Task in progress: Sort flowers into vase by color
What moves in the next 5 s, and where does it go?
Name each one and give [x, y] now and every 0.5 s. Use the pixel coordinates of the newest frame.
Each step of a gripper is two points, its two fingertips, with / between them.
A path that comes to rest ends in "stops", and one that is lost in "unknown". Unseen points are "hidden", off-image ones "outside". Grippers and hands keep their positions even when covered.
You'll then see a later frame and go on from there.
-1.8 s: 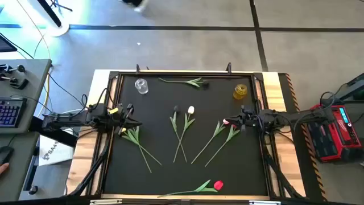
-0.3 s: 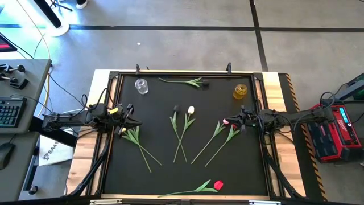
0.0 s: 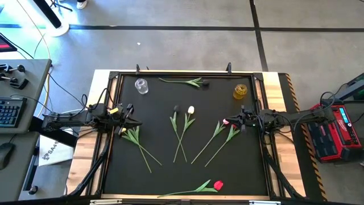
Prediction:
left gripper: [142, 123]/[142, 124] [142, 123]/[142, 124] [143, 109]/[143, 110] [143, 109]/[143, 110] [141, 103]/[142, 104] [142, 105]/[143, 106] [145, 108]/[145, 109] [149, 112]/[149, 114] [151, 114]/[151, 115] [156, 117]/[156, 118] [159, 117]/[159, 119]
right gripper: [226, 118]/[226, 120] [226, 118]/[226, 120] [227, 117]/[227, 118] [229, 105]/[229, 107] [223, 117]/[223, 122] [220, 109]/[218, 115] [213, 106]/[210, 113] [204, 111]/[206, 119] [207, 117]/[214, 124] [220, 128]/[229, 132] [228, 130]/[235, 132]

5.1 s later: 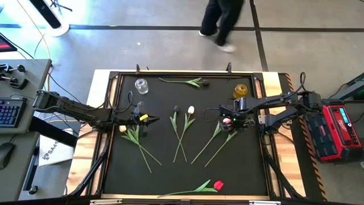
red tulip: [225, 141] [227, 139] [229, 135] [229, 122] [231, 99] [237, 75] [244, 70] [245, 70] [244, 73] [241, 75] [240, 73]
right gripper: [230, 130]/[236, 132] [232, 128]/[236, 129] [233, 123]/[235, 124] [230, 107]/[232, 108] [231, 87]/[232, 88] [237, 69]/[239, 69] [244, 64]/[246, 65] [247, 64]/[248, 65] [244, 67]/[247, 68] [240, 71]/[245, 72] [236, 78]/[243, 81]

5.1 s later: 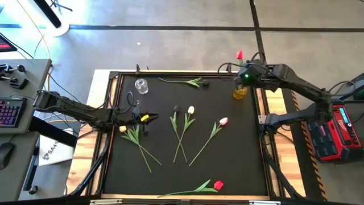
white tulip: [185, 129] [185, 129] [185, 129] [185, 129] [185, 129] [185, 129] [185, 128] [187, 125] [191, 121] [195, 117] [196, 114]
left gripper: [159, 114]/[159, 117] [159, 113]/[159, 118] [158, 112]/[159, 117] [168, 111]/[168, 117] [177, 112]/[178, 117] [183, 117]/[188, 120] [187, 120]/[191, 121] [191, 118]/[193, 119] [197, 115]/[198, 117] [202, 113]/[202, 114] [202, 110]/[203, 111]
right gripper: [235, 80]/[243, 83] [230, 97]/[235, 104] [216, 116]/[220, 124] [205, 117]/[209, 125] [197, 118]/[201, 126] [198, 121]/[202, 128] [199, 124]/[204, 131] [203, 123]/[208, 130] [210, 120]/[213, 128] [214, 116]/[216, 123] [211, 110]/[208, 115]

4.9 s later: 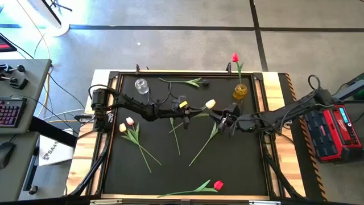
white tulip: [196, 114] [197, 114] [196, 115] [196, 115] [204, 110] [219, 101] [236, 92] [248, 83] [261, 75] [261, 75] [258, 77]
black tulip: [173, 124] [173, 124] [173, 124] [173, 124] [179, 121] [186, 116] stops
right gripper: [212, 110]/[209, 116] [207, 109]/[204, 114] [206, 109]/[204, 114] [206, 109]/[204, 112] [212, 104]/[211, 106] [226, 96]/[225, 98] [242, 88]/[241, 89] [254, 79]/[253, 81] [266, 70]/[265, 72] [266, 70]/[265, 72] [263, 72]/[262, 74]

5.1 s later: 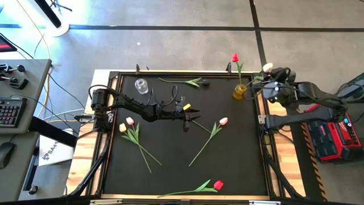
white tulip: [257, 78] [252, 73] [247, 69] [245, 66] stops
left gripper: [200, 110]/[201, 116] [200, 110]/[201, 116] [200, 110]/[200, 116] [199, 112]/[200, 118] [199, 116]/[199, 121] [199, 120]/[199, 126] [200, 126]/[200, 132] [206, 136]/[204, 143] [203, 147]/[200, 153] [203, 159]/[198, 164] [205, 172]/[200, 177]
right gripper: [262, 73]/[262, 75] [255, 69]/[255, 73] [247, 65]/[248, 72] [240, 74]/[242, 82] [234, 91]/[236, 98] [226, 107]/[228, 114] [215, 122]/[217, 129] [206, 133]/[208, 141] [205, 136]/[204, 143] [206, 135]/[203, 142] [207, 133]/[204, 140]

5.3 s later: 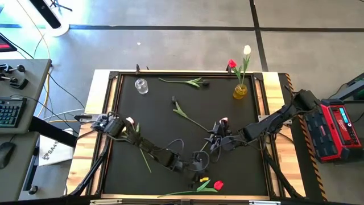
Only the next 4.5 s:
red tulip: [198, 188] [198, 188] [198, 188] [198, 188] [199, 187] [198, 177] [197, 162] [199, 143] [196, 120] [191, 102]
left gripper: [206, 180]/[201, 185] [205, 182]/[201, 188] [205, 184]/[201, 190] [206, 186]/[202, 191] [207, 185]/[206, 188] [208, 176]/[208, 178] [209, 161]/[209, 163] [212, 142]/[212, 144] [210, 118]/[210, 120] [200, 100]/[201, 102]
right gripper: [208, 132]/[205, 139] [208, 133]/[206, 140] [209, 135]/[207, 142] [210, 136]/[208, 142] [210, 136]/[208, 142] [210, 133]/[208, 140] [212, 127]/[210, 135] [220, 112]/[221, 122] [232, 91]/[230, 99] [229, 93]/[225, 99]

